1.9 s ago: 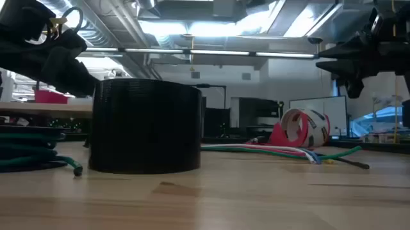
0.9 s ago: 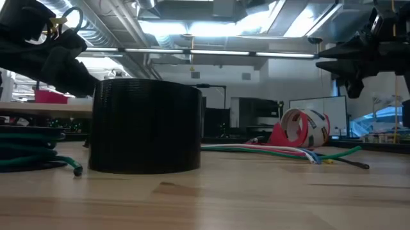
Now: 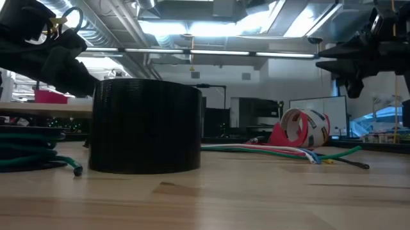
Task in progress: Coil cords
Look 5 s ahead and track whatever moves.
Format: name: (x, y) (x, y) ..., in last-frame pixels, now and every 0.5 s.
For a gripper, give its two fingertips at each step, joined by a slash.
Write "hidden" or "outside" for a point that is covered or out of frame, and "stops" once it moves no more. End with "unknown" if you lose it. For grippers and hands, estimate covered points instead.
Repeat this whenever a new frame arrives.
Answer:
robot's right gripper: (318, 59)/(316, 68) (322, 36)/(319, 47) (291, 17)/(290, 29) (204, 18)/(206, 32) (143, 22)/(150, 40) (97, 35)/(110, 54) (109, 65)/(123, 79) (143, 84)/(155, 91) (158, 78)/(170, 85) (177, 89)/(187, 93) (179, 99)/(190, 103)

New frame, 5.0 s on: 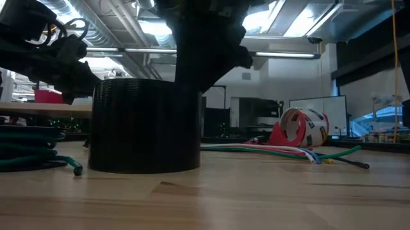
black tape roll: (145, 126) (156, 127) (167, 128) (177, 129) stops
robot's left gripper: (114, 95)/(114, 95) (114, 95)/(114, 95) (114, 95)/(114, 95) (114, 95)/(114, 95) (114, 95)/(114, 95) (114, 89)/(114, 89) (73, 90)/(73, 90) (29, 101)/(29, 101) (13, 96)/(13, 96) (3, 137)/(6, 118) outside
robot's right gripper: (179, 99)/(190, 103) (178, 108)/(190, 111) (190, 129)/(195, 129) (192, 130)/(197, 130) (187, 131)/(201, 132) (188, 107)/(208, 109) (179, 67)/(201, 76) (192, 54)/(215, 62) (217, 54)/(237, 56) (219, 55)/(240, 56) (240, 76)/(262, 74)

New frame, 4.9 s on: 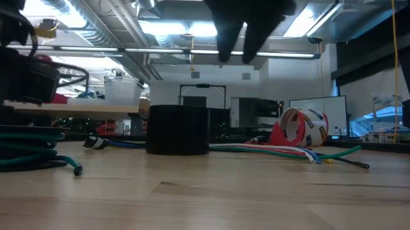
black cable spool: (16, 149) (16, 149) (16, 149) (16, 149) (16, 149) (28, 141) (45, 128) (45, 107) (45, 87) (47, 79) (67, 65)
green cord: (26, 152) (26, 152) (26, 152) (26, 152) (26, 152) (40, 145) (60, 133) (61, 114) (61, 95) (63, 87) (78, 71)
robot's left gripper: outside outside (12, 139)/(12, 119) (15, 126)/(19, 103) outside outside outside (11, 89)/(11, 88) outside outside (17, 42)/(17, 42)
robot's right gripper: (227, 64)/(249, 65) (308, 74)/(326, 68) (321, 21)/(344, 57) (260, 72)/(283, 119) (193, 69)/(217, 118) (134, 65)/(164, 125) (127, 66)/(151, 118) (119, 53)/(141, 103) (123, 74)/(153, 119) (124, 71)/(151, 116) (128, 74)/(140, 96)

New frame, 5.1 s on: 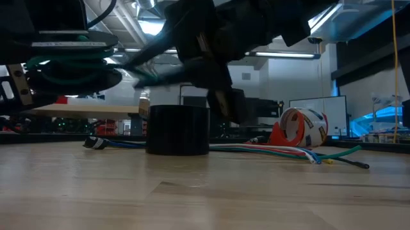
black cable spool: (72, 63) (69, 39) (56, 27) (37, 17) (45, 1) hidden hidden hidden hidden hidden hidden
green cord: (82, 67) (79, 42) (68, 31) (57, 24) (76, 11) (97, 13) (102, 14) (100, 21) (97, 28) (102, 31) (114, 32)
robot's left gripper: (18, 39)/(18, 39) outside outside outside outside outside outside outside outside outside outside
robot's right gripper: (125, 69)/(133, 85) (114, 51)/(115, 53) (114, 48)/(115, 51) (112, 46)/(113, 48) (109, 35)/(109, 37) (110, 35)/(110, 36) (110, 36)/(110, 38) (130, 61)/(130, 62) (141, 64)/(142, 66) (145, 59)/(145, 60) (140, 51)/(141, 51)

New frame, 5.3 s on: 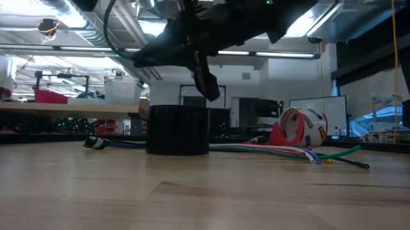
black cable spool: hidden hidden (90, 5) (40, 23) hidden hidden hidden hidden hidden hidden (45, 4)
green cord: (120, 34) (133, 46) (147, 67) (132, 74) (138, 46) (163, 29) (170, 32) (170, 53) (183, 69) (198, 72) (159, 38)
robot's right gripper: (134, 60)/(134, 61) (157, 79)/(157, 80) (208, 116)/(209, 117) (240, 130)/(241, 130) (222, 64)/(222, 64) (196, 48)/(197, 49) (192, 42)/(193, 43) (189, 89)/(189, 90) (219, 118)/(220, 118) (265, 125)/(265, 125) (252, 56)/(253, 57)

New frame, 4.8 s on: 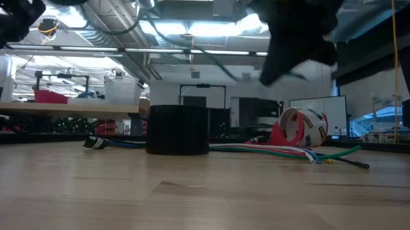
black cable spool: (66, 0) (14, 9) hidden hidden hidden (86, 1) (96, 13) hidden hidden hidden hidden
green cord: (173, 40) (138, 36) (131, 19) (163, 23) (176, 33) (112, 71) (114, 107) (138, 112) (143, 94) (140, 65) (143, 36)
robot's right gripper: (263, 85)/(263, 85) (244, 37)/(244, 37) (218, 27)/(218, 27) (208, 22)/(208, 23) (195, 35)/(195, 35) (184, 72)/(185, 72) (241, 100)/(242, 100) (283, 119)/(283, 119) (274, 96)/(274, 96) (252, 53)/(252, 53) (220, 28)/(220, 29)

